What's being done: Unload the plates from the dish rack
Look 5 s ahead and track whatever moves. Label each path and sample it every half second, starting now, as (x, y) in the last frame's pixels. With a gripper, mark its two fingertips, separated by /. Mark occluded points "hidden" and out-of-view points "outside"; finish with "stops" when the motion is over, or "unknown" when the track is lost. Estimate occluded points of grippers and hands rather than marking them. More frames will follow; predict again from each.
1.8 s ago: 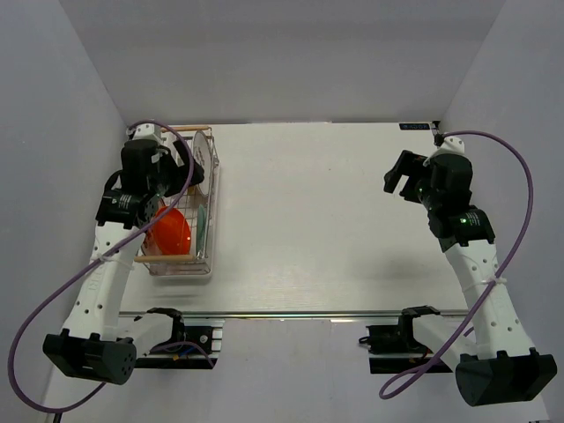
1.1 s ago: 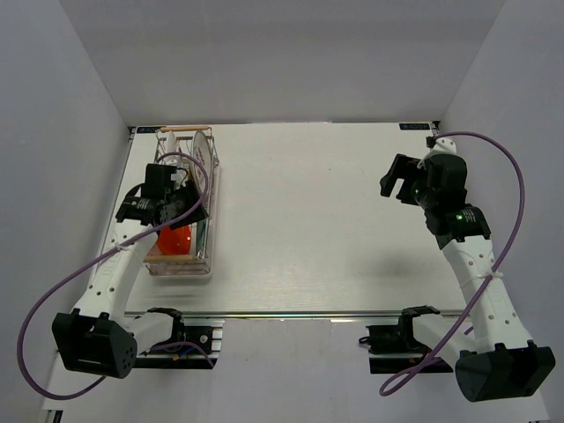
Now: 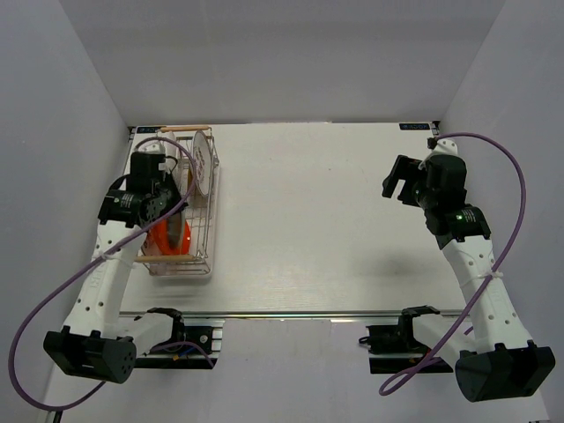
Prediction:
teal blue-patterned plate: (175, 224) (198, 192) (239, 179) (278, 182) (301, 186) (309, 189) (306, 192) (307, 188) (347, 206) (368, 213) (374, 218)
robot's left gripper: (181, 204)/(181, 204) (182, 173)/(183, 172) (246, 173)/(246, 173) (290, 156)/(290, 156) (308, 191)/(309, 192) (318, 201)/(319, 202) (324, 201)/(324, 201) (313, 189)/(332, 213) (225, 172)/(259, 175) (183, 195)/(212, 184) (171, 203)/(199, 189)
robot's right gripper: (385, 181)/(414, 188) (382, 182)/(411, 188) (347, 187)/(367, 189) (343, 158)/(363, 165) (336, 154)/(356, 164) (323, 173)/(336, 180) (320, 192)/(326, 195) (320, 192)/(320, 192) (362, 211)/(363, 212) (385, 221)/(386, 221) (386, 219)/(397, 229)

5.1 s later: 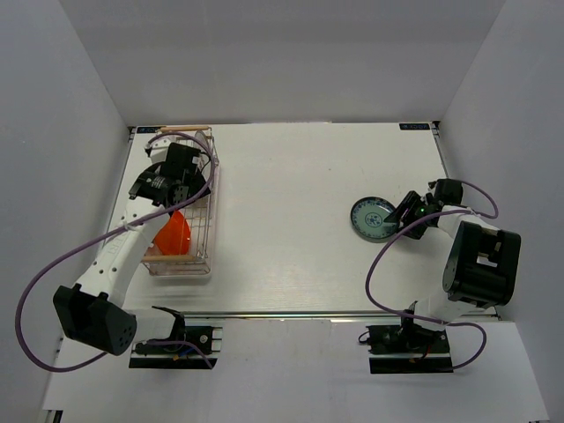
orange plate: (171, 232) (171, 232) (171, 232) (171, 234) (172, 233) (173, 233) (173, 225) (177, 211) (177, 186) (214, 170) (271, 177)
robot's left gripper: (167, 205)/(196, 191) (150, 212)/(180, 201) (149, 217)/(177, 209) (147, 222)/(170, 214) (151, 222)/(162, 218) (154, 222)/(159, 220) (151, 214)/(154, 213) (156, 207)/(156, 207) (149, 189)/(149, 189) (170, 159)/(170, 159) (246, 176)/(246, 176)
robot's right gripper: (386, 220)/(398, 230) (389, 214)/(407, 229) (390, 214)/(409, 229) (390, 215)/(409, 230) (390, 215)/(409, 230) (390, 215)/(409, 231) (390, 217)/(410, 232) (390, 217)/(410, 232) (390, 209)/(409, 224) (370, 187)/(385, 197) (333, 172)/(343, 173)

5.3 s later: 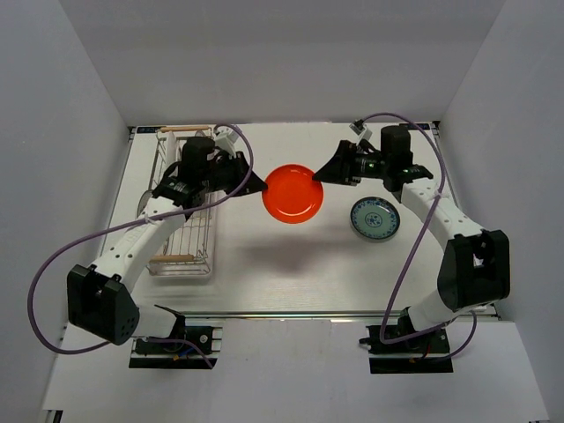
orange plate: (293, 194) (296, 197) (334, 194) (381, 213) (379, 217) (376, 217) stops
robot's left gripper: (266, 186)/(266, 186) (271, 189)/(272, 189) (224, 183)/(252, 180) (172, 195)/(205, 186) (163, 200)/(196, 190) (152, 207)/(184, 196) (128, 206)/(161, 194) (120, 213)/(145, 203) (130, 213)/(141, 209) (134, 214)/(143, 211) (135, 208)/(142, 206)
robot's right gripper: (312, 176)/(322, 179) (313, 187)/(313, 187) (359, 188)/(359, 188) (406, 215)/(406, 215) (395, 215)/(402, 219) (382, 215)/(403, 229) (388, 209)/(410, 223) stops

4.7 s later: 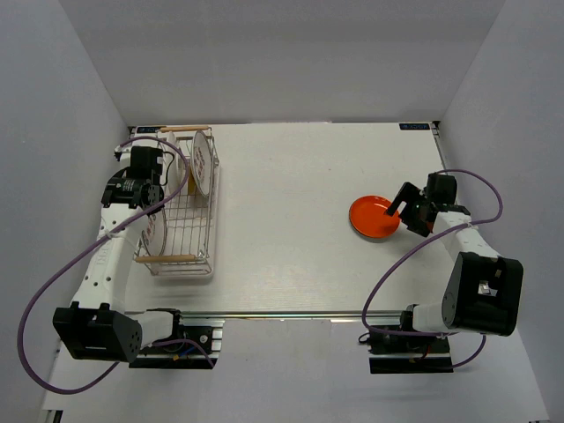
white plate with red characters: (152, 223) (162, 216) (182, 227) (182, 227) (182, 227) (182, 227) (179, 227) (168, 212) (184, 183) (247, 177) (272, 193)
robot's left gripper: (136, 212)/(143, 210) (136, 201)/(141, 200) (141, 193)/(141, 193) (142, 214)/(171, 198) (153, 247)/(178, 226) (156, 248)/(174, 228) (160, 245)/(161, 243) (150, 231)/(150, 231) (133, 192)/(133, 192) (214, 175)/(214, 175) (244, 190)/(244, 190)
robot's right gripper: (386, 212)/(408, 226) (387, 212)/(408, 226) (387, 211)/(409, 225) (386, 212)/(408, 226) (384, 216)/(405, 230) (383, 215)/(405, 229) (383, 214)/(404, 228) (381, 214)/(402, 227) (378, 210)/(398, 223) (350, 185)/(364, 187) (316, 190)/(325, 188)

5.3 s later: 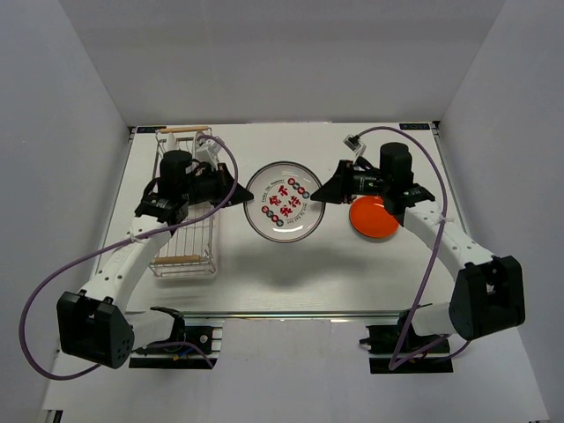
white plate with red characters: (285, 202) (290, 203) (297, 217) stops
white plate with red characters: (202, 163) (202, 163) (202, 163) (202, 163) (202, 163) (202, 163) (202, 158) (202, 148) (230, 162) (280, 194) (288, 193)
robot's left gripper: (253, 195)/(253, 195) (227, 185)/(251, 182) (189, 189)/(218, 181) (182, 186)/(212, 176) (185, 165)/(208, 158) (191, 159)/(196, 158) (185, 158)/(187, 157) (178, 143)/(180, 143) (208, 146)/(209, 146) (253, 177)/(254, 177) (254, 176)/(261, 177)
robot's right gripper: (310, 196)/(314, 195) (317, 198)/(317, 198) (321, 216)/(321, 216) (317, 211)/(330, 217) (330, 198)/(352, 204) (344, 205)/(369, 211) (347, 205)/(372, 211) (348, 205)/(373, 210) (330, 190)/(351, 191) (313, 190)/(323, 189) (316, 196)/(316, 196)

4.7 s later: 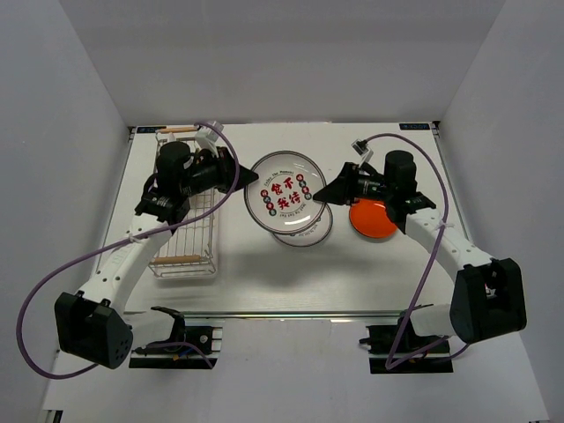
white plate with red characters: (285, 193) (291, 194) (301, 210) (301, 216) stops
small yellow plate: hidden hidden (193, 174) (193, 174) (193, 174) (193, 174) (193, 174) (194, 174) (194, 174) (189, 171) (186, 163)
robot's left gripper: (257, 175)/(257, 175) (237, 171)/(259, 171) (184, 173)/(214, 165) (185, 175)/(215, 168) (189, 163)/(218, 158) (190, 164)/(211, 160) (187, 166)/(198, 163) (194, 165)/(198, 164) (192, 163)/(196, 163) (185, 153)/(188, 153) (185, 144)/(188, 144)
robot's right gripper: (313, 195)/(318, 196) (320, 199)/(320, 199) (328, 217)/(328, 217) (318, 217)/(335, 227) (332, 212)/(354, 220) (339, 214)/(362, 222) (338, 214)/(362, 222) (338, 214)/(361, 221) (337, 211)/(360, 219) (336, 212)/(360, 219) (338, 207)/(361, 214)

